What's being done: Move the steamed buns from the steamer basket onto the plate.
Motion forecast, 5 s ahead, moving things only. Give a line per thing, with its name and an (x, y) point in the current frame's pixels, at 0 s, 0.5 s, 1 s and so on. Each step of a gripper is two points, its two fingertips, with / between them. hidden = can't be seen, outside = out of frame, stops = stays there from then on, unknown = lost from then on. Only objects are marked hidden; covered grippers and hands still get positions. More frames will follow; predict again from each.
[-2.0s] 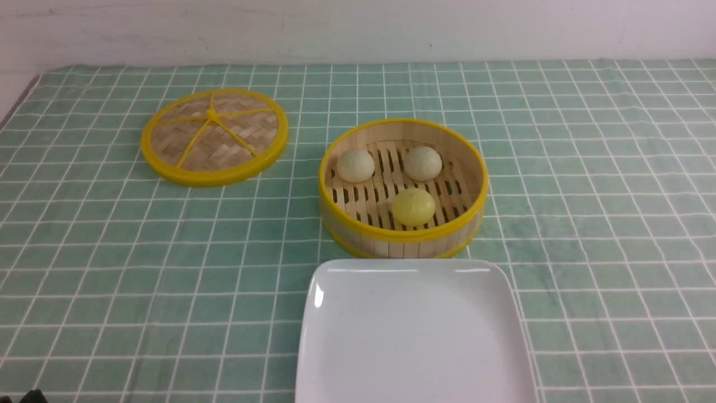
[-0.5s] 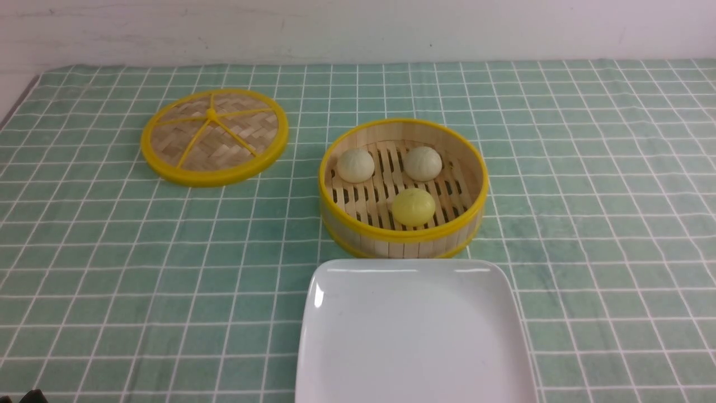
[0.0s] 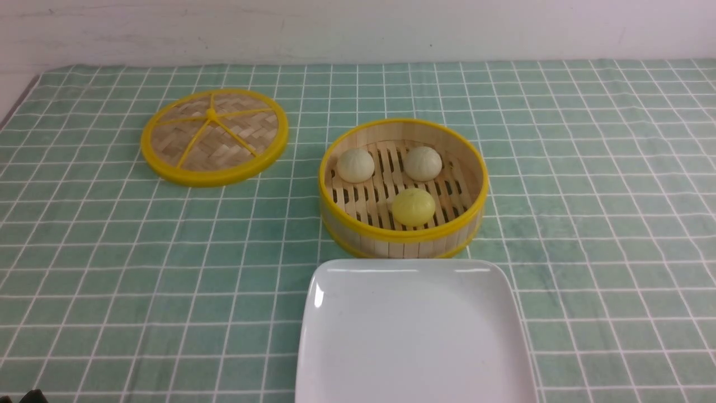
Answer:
robot's left gripper: outside outside outside outside outside (6, 398)/(36, 391) (13, 365)/(31, 352) (18, 373)/(36, 360) (5, 367)/(40, 352) outside outside/(14, 192)

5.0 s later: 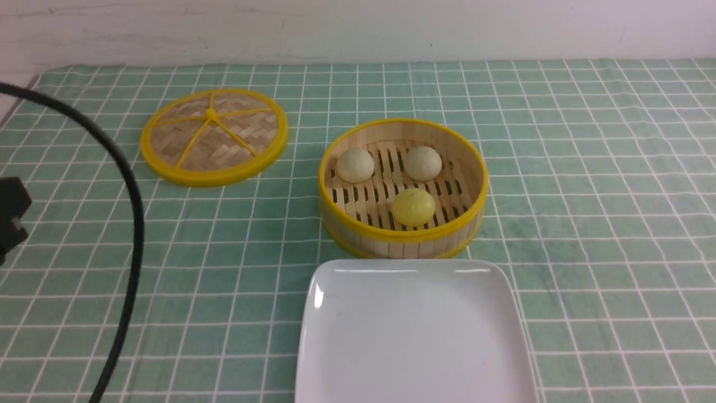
yellow bun: (414, 207) (414, 207) (414, 207) (414, 207) (414, 207) (414, 207) (414, 207) (417, 206) (426, 187) (487, 175) (495, 328)
robot's left gripper: outside/(20, 188) (97, 162)/(130, 161) (182, 128)/(212, 136) (185, 112)/(212, 118) (192, 122)/(217, 128) (204, 141)/(228, 147) (204, 141)/(228, 147) (204, 141)/(228, 147) (204, 141)/(228, 147) (201, 131)/(225, 136) (200, 131)/(225, 134)
robot's right gripper: outside (627, 181)/(643, 170) (573, 128)/(585, 118) (490, 153)/(499, 140) (457, 155)/(468, 144) (419, 179)/(438, 159) (400, 199)/(418, 178) (401, 214)/(416, 196) (417, 177)/(418, 175) (480, 156)/(481, 154) (481, 353)/(482, 351)

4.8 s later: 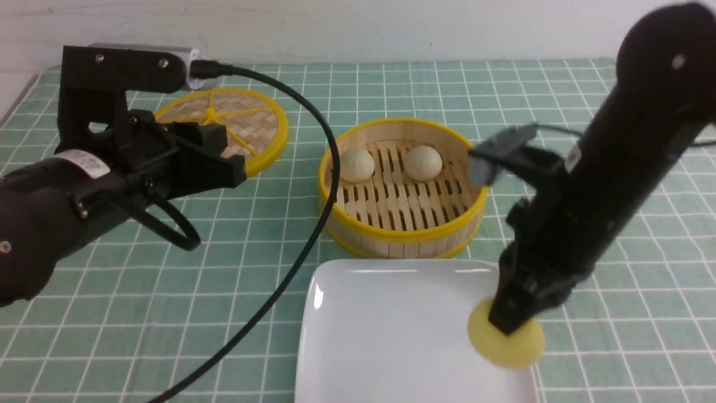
yellow bun: (506, 332) (483, 322) (473, 309) (479, 309) (480, 322) stops
white bun: (423, 163) (423, 163) (423, 163) (423, 163) (423, 163) (423, 163) (423, 163) (425, 162) (433, 151) (467, 82) (420, 196)
robot's right gripper: (495, 318)/(496, 316) (468, 316)/(469, 313) (460, 306)/(461, 304) (467, 310)/(480, 289) (437, 212)/(464, 178) (452, 129)/(479, 110) (412, 156)/(435, 140) (417, 162)/(432, 149) (431, 142)/(432, 141) (468, 74)/(470, 72) (421, 185)/(423, 183)

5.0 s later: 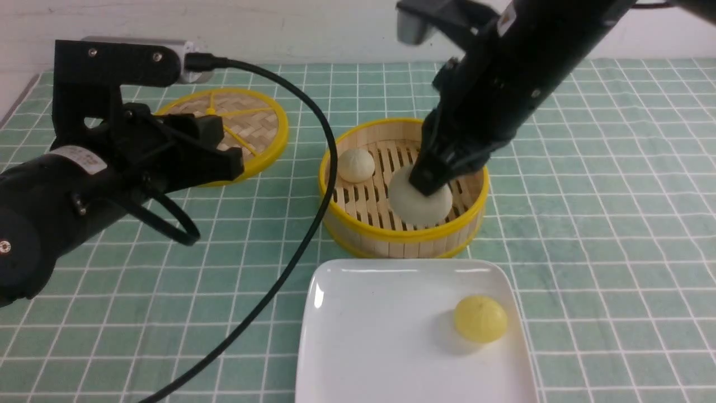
white bun: (420, 196) (419, 240) (419, 285) (418, 317) stops
robot's left gripper: (197, 123)/(222, 126) (202, 136)/(226, 139) (202, 137)/(227, 140) (202, 137)/(227, 140) (202, 137)/(227, 140) (198, 125)/(223, 127) (194, 112)/(219, 116) (259, 81)/(283, 88) (302, 52)/(322, 62) (315, 100)/(335, 122) (353, 115)/(383, 136)
robot's right gripper: (421, 185)/(423, 183) (438, 306)/(440, 303) (415, 308)/(417, 305) (406, 319)/(421, 290) (404, 155)/(440, 119) outside outside outside outside outside outside

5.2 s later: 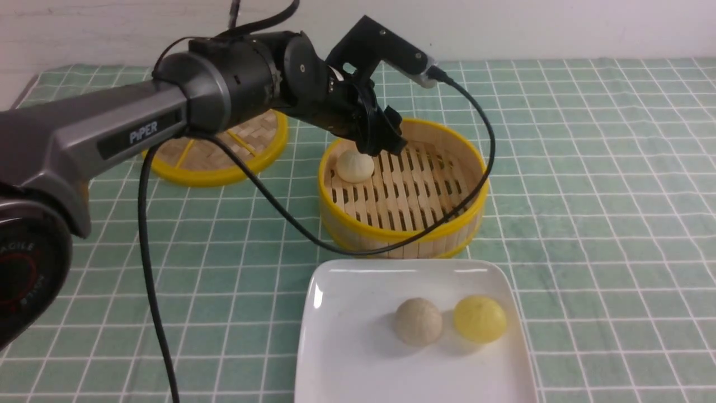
white bun: (355, 166) (355, 166) (355, 166) (355, 167) (359, 134) (349, 186) (340, 287) (347, 328) (357, 316) (361, 315) (364, 315)
robot's left gripper: (367, 115)/(396, 137) (365, 143)/(392, 164) (360, 145)/(387, 166) (367, 175)/(368, 176) (361, 81)/(363, 82) (315, 107)/(317, 108) (351, 291)/(353, 292) (352, 296)/(354, 297) (363, 297)/(364, 297) (354, 277)/(377, 288) (347, 122)/(386, 149)

